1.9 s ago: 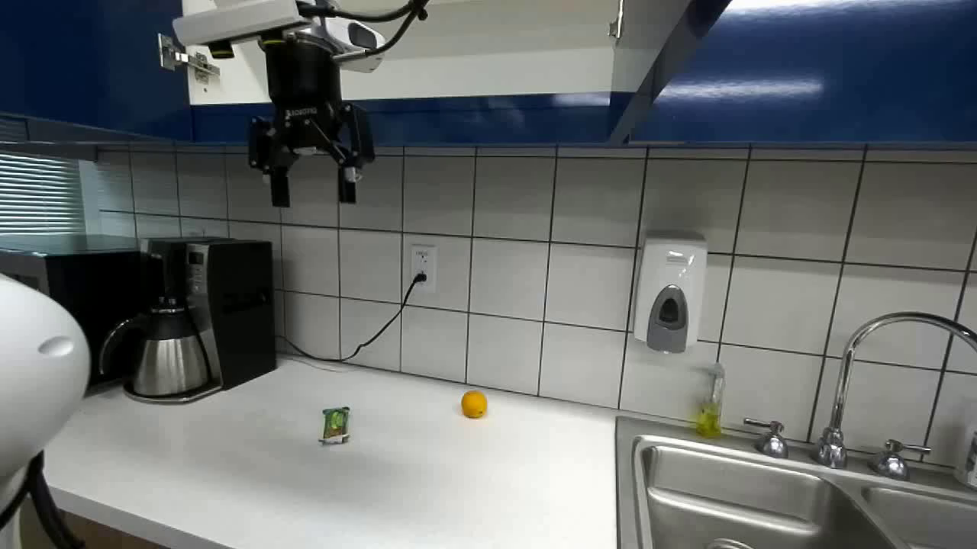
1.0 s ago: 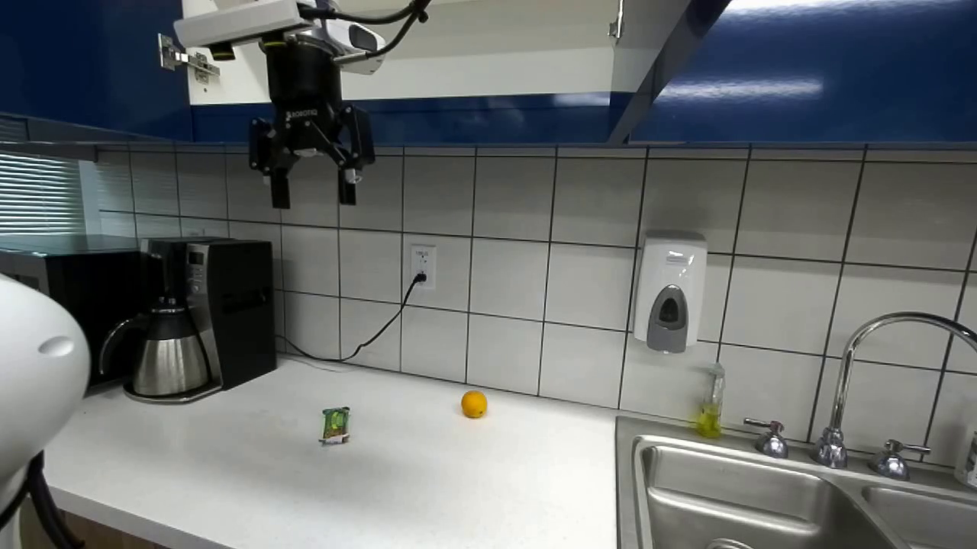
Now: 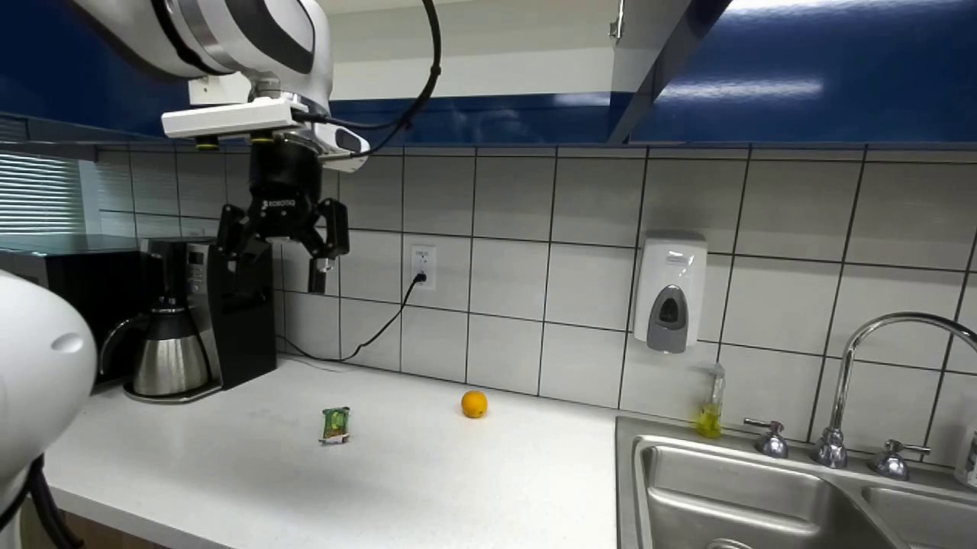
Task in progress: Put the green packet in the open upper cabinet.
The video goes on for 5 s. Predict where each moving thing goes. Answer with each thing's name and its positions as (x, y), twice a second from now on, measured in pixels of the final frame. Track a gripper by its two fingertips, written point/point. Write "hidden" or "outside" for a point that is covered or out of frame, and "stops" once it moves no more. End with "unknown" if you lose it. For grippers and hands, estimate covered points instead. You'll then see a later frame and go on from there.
gripper: (318, 294)/(247, 296) (318, 338)/(249, 340) (308, 378)/(244, 378) (315, 387)/(258, 388) (332, 391)/(281, 392) (349, 402)/(303, 406) (347, 415)/(302, 419) (349, 418)/(306, 423) (354, 421)/(312, 425) (356, 422)/(314, 426) (351, 427)/(322, 430)

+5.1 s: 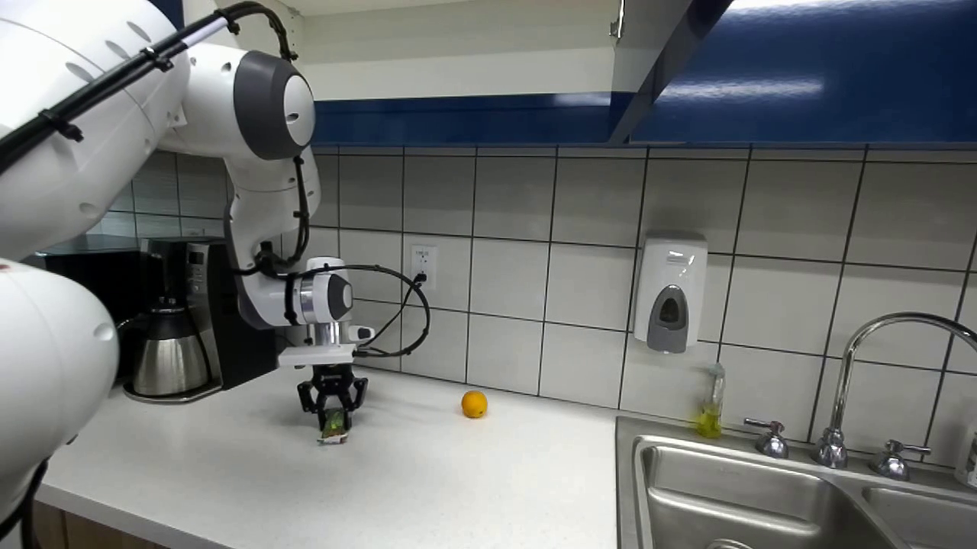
green snack packet: (334, 425) (334, 425) (334, 416) (334, 398) (330, 401) (317, 408) (298, 407) (279, 405) (267, 367) (261, 297) (254, 228)
gripper: (347, 428)/(324, 430) (346, 428)/(326, 430) (348, 420)/(329, 422) (348, 400)/(329, 401) (344, 404)/(324, 405) (335, 411)/(314, 412) (311, 420)/(287, 419) (294, 422)/(267, 422) (289, 386)/(260, 386) (275, 332)/(244, 333) (277, 242)/(246, 242)

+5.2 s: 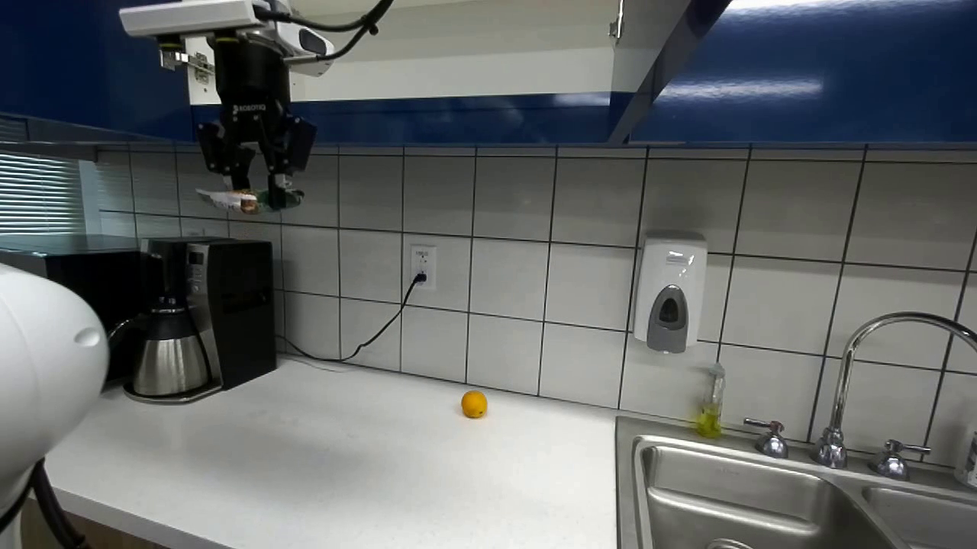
green snack packet: (252, 200) (257, 129) (268, 71) (280, 40) (298, 27) (312, 30) (326, 45) (341, 57) (352, 69) (358, 79) (362, 85)
gripper: (279, 209)/(249, 210) (286, 134)/(256, 135) (295, 74)/(265, 76) (306, 47)/(278, 50) (323, 33)/(297, 35) (334, 32)/(310, 34) (346, 48)/(324, 49) (358, 61)/(338, 62) (368, 71)/(349, 73) (374, 82)/(355, 83) (377, 90)/(360, 92)

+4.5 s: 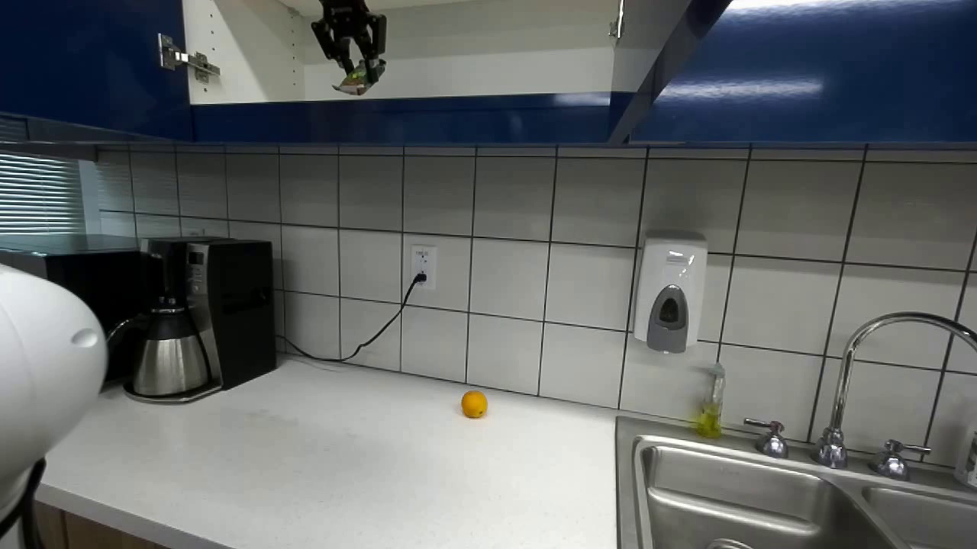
gripper: (374, 82)/(356, 84) (378, 91)/(360, 92) (380, 95)/(363, 97) (390, 98)/(358, 101) (393, 93)/(356, 96) (395, 88)/(358, 91) (394, 79)/(356, 83) (393, 72)/(354, 77) (387, 66)/(346, 71) (367, 58)/(320, 61) (341, 62)/(286, 66)

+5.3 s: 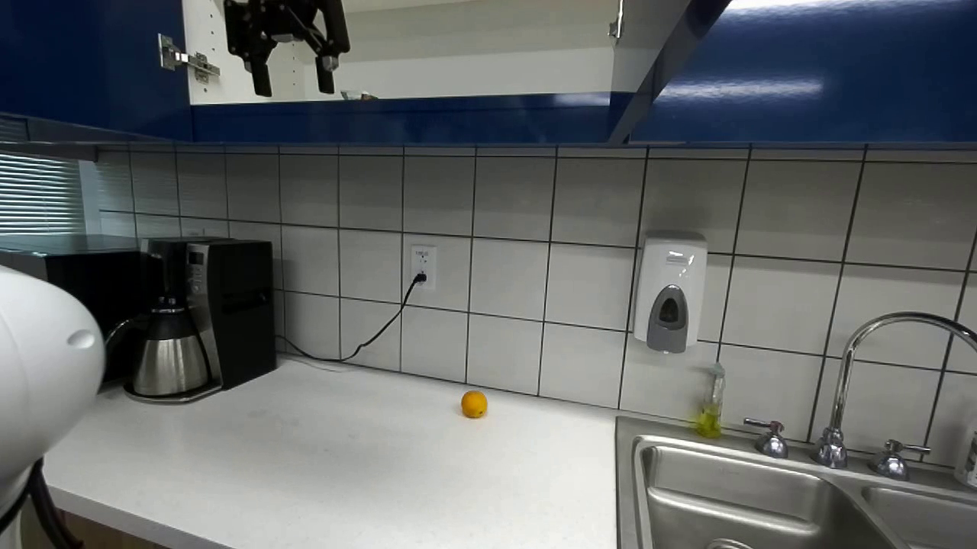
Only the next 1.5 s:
gripper: (329, 93)/(268, 96) (312, 152)/(246, 153) (303, 189)/(236, 189) (303, 188)/(236, 189)

